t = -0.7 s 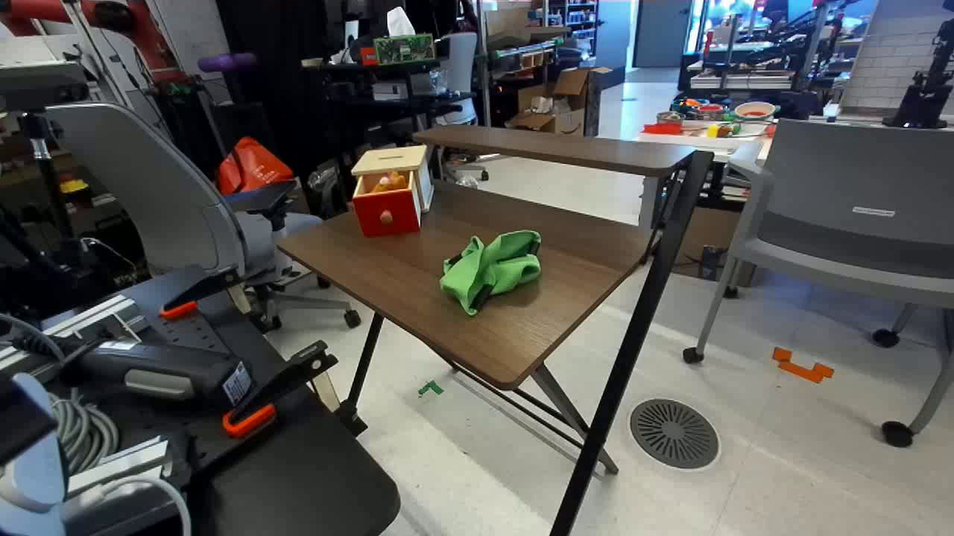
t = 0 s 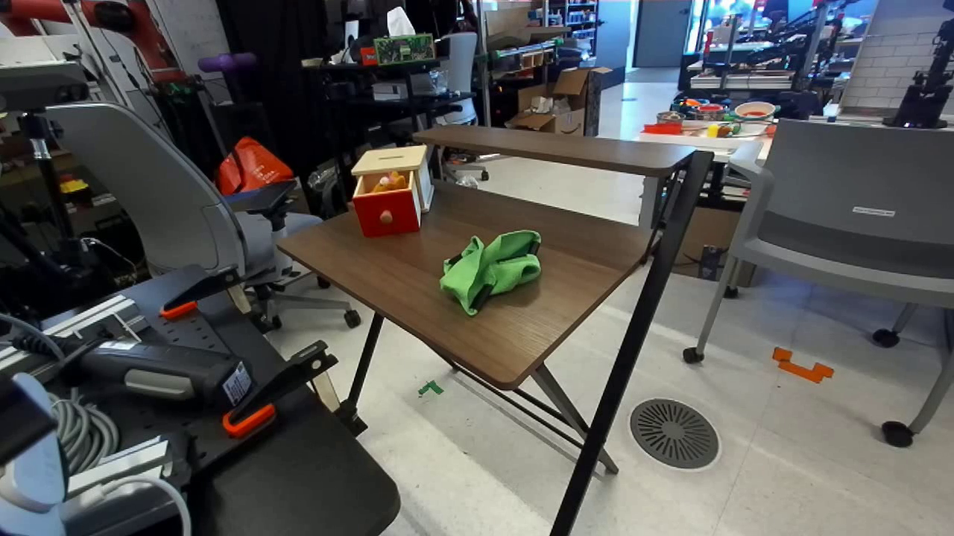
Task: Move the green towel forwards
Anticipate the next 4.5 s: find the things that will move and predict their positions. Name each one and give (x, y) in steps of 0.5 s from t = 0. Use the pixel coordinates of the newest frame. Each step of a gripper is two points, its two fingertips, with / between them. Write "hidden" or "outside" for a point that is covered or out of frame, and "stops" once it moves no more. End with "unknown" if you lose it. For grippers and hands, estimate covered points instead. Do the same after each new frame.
green towel: (490, 270) (490, 270) (490, 270) (490, 270) (490, 271) (484, 273) (449, 271) (418, 269) (401, 266) (389, 265)
gripper: outside (320, 22)/(324, 23) (425, 153)/(439, 131) (470, 229)/(499, 199) (473, 270)/(506, 241) (465, 289)/(496, 262) (436, 292)/(465, 266) (383, 290)/(408, 266) (367, 289)/(390, 266) (390, 240)/(405, 216)

